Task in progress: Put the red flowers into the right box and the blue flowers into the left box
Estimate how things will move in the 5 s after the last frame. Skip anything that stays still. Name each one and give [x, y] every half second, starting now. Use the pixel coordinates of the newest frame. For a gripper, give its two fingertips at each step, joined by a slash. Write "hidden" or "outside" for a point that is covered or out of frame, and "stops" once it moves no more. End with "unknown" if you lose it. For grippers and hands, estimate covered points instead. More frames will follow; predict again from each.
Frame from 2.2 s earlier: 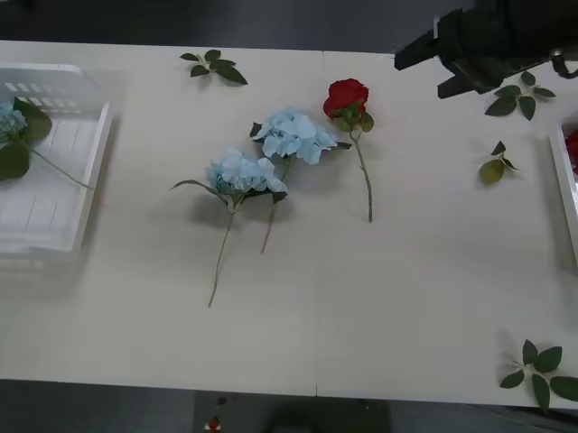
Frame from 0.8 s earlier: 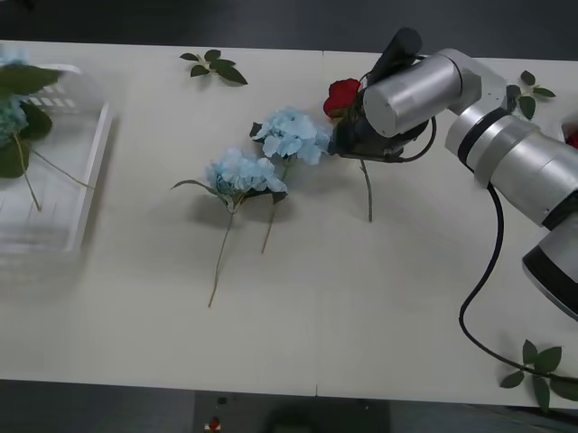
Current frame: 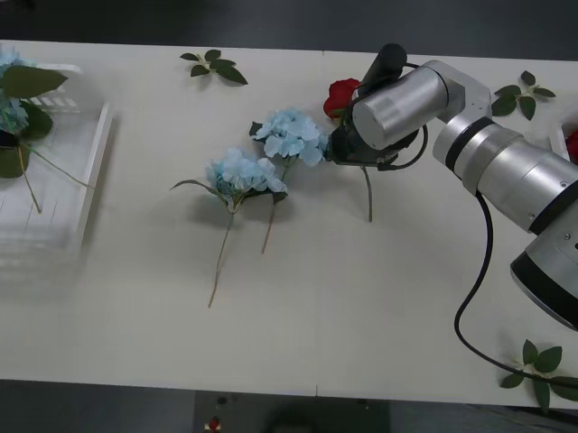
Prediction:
red rose: [351, 133] [349, 133] [381, 133] [482, 56] hidden hidden hidden hidden hidden hidden hidden
blue hydrangea: [236, 202] [236, 202] [236, 202] [236, 202] [236, 202] [236, 202] [236, 202] [228, 197] [221, 190] [148, 142] [47, 81]
left gripper: [17, 143]/[7, 137] [122, 149]/[110, 144] [237, 195]/[217, 188] [242, 200]/[214, 194] [243, 206]/[213, 200] [247, 216]/[217, 209] [252, 218]/[221, 211] [232, 207]/[218, 204] [221, 198]/[217, 196] [146, 150]/[141, 148] [43, 97]/[38, 95]
right gripper: [332, 152]/[365, 153] [352, 149]/[358, 149] [379, 141]/[385, 141] [487, 78]/[493, 78] outside outside outside outside outside outside outside

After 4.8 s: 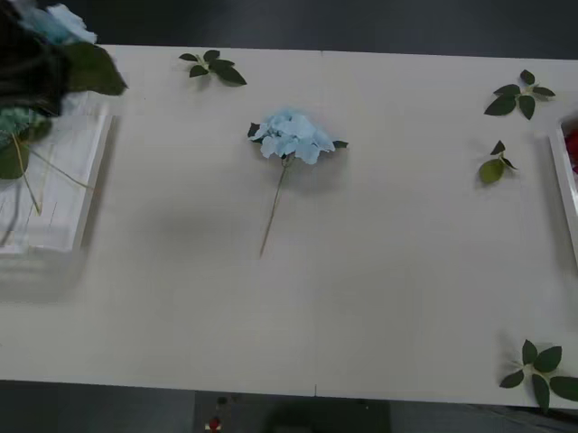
blue hydrangea: [47, 81] hidden hidden hidden [9, 144] stops
left gripper: [43, 97]/[38, 95] outside outside outside outside outside outside [226, 142]/[205, 115] [251, 162]/[230, 146] [290, 181]/[267, 175] [303, 177]/[278, 173]
right gripper: outside outside outside [442, 218]/[444, 155] [461, 216]/[463, 152] [466, 215]/[469, 152] stops

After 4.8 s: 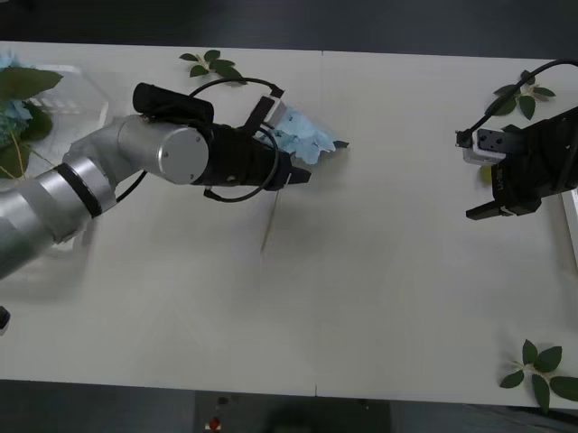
blue hydrangea: [293, 160] [293, 160] [293, 160] [293, 160] [290, 159] [284, 157] [283, 159] [282, 160] [281, 160] [221, 101] [161, 43]
left gripper: [311, 177]/[285, 173] [293, 177]/[266, 172] [291, 178]/[263, 171] [299, 179]/[270, 171] [290, 175]/[268, 168] [280, 170]/[273, 167] [285, 176]/[267, 170] [281, 176]/[268, 171] [276, 174]/[272, 172] [213, 130]/[207, 128] [149, 87]/[143, 83]

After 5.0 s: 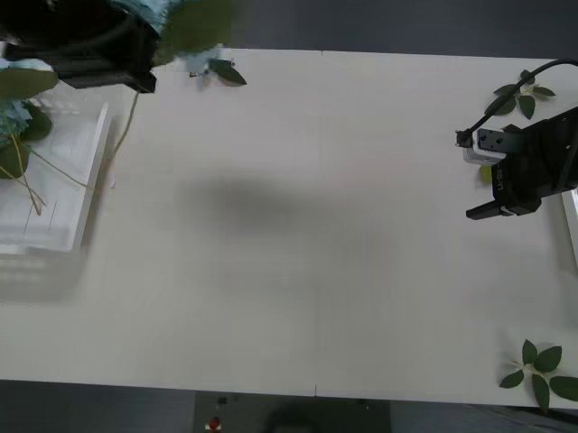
blue hydrangea: [9, 144] [9, 144] [9, 144] [9, 144] [9, 144] [8, 151] [7, 167] [5, 180] [2, 185] stops
blue hydrangea: [161, 43] hidden hidden hidden hidden [6, 119] [17, 124] [30, 130] [56, 137] stops
blue hydrangea: [18, 105] [18, 105] [18, 105] [18, 105] [18, 105] [18, 109] [17, 118] [16, 123] stops
left gripper: [149, 87]/[143, 83] outside outside outside outside outside [12, 142]/[6, 139] [17, 156]/[6, 151] [27, 161]/[0, 150] outside [103, 171]/[72, 146]

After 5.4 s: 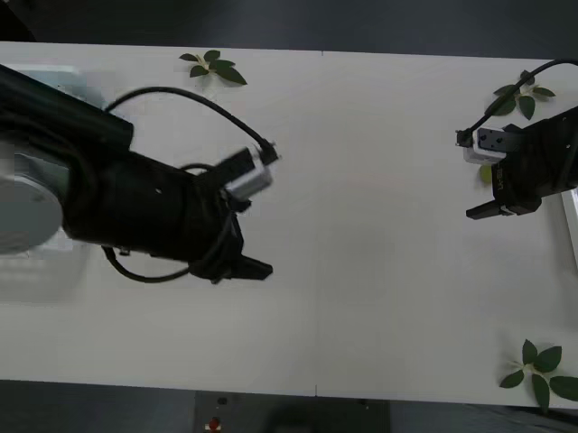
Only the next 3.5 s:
left gripper: [273, 271]/[250, 205] [282, 279]/[278, 200] [230, 224]/[227, 154] [221, 214]/[218, 146] [220, 235]/[236, 163] [222, 274]/[237, 204] [220, 288]/[228, 223] [239, 309]/[237, 250]

